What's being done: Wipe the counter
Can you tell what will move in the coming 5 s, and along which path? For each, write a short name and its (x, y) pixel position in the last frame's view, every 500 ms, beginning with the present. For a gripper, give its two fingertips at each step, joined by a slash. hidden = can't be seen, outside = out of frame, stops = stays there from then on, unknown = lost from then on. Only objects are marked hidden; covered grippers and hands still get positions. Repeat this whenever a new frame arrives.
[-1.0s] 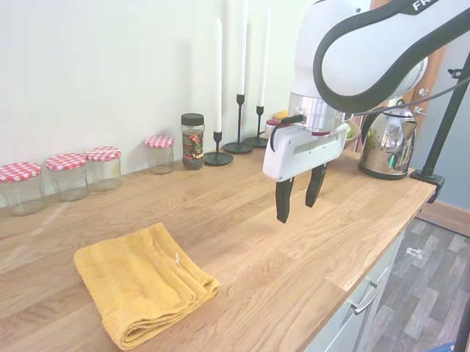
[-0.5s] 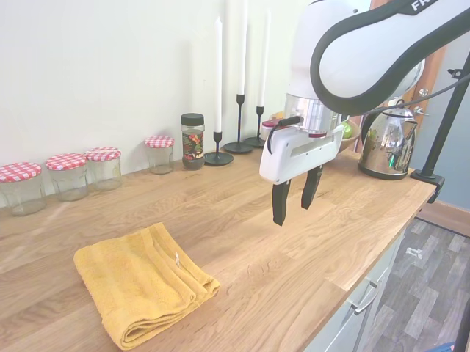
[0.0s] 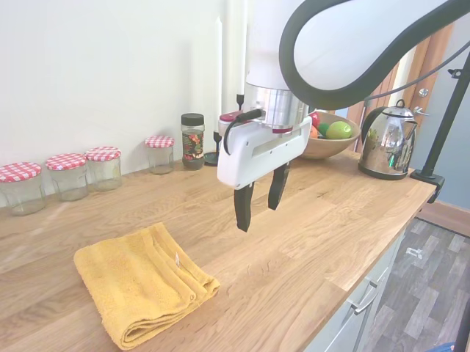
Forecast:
yellow towel: (142, 282) (142, 282) (142, 282) (142, 282) (141, 284) (135, 292) (137, 289) (148, 278) (157, 269) (170, 262) (220, 228)
robot gripper: (244, 231)/(272, 209) (184, 252)/(220, 222) (147, 266)/(186, 233) (123, 278)/(165, 243) (119, 290)/(162, 258) (111, 298)/(157, 265) (116, 292)/(157, 264) (131, 276)/(156, 257) (145, 267)/(158, 252) (158, 260)/(170, 246) (212, 228)/(222, 216)

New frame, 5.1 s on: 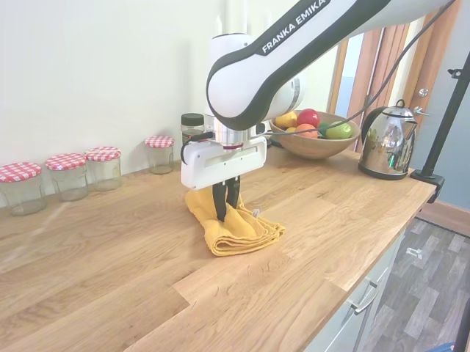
yellow towel: (231, 221) (259, 203) (284, 192) (302, 186) (306, 184) (285, 193) (258, 208) (225, 233) (189, 259) (154, 286) (151, 286)
robot gripper: (222, 221)/(232, 210) (252, 204)/(261, 194) (276, 194)/(285, 184) (293, 187)/(302, 179) (298, 186)/(308, 177) (277, 194)/(286, 185) (250, 209)/(259, 199) (214, 232)/(225, 219) (177, 255)/(189, 241) (140, 279)/(154, 263) (134, 272)/(155, 256)

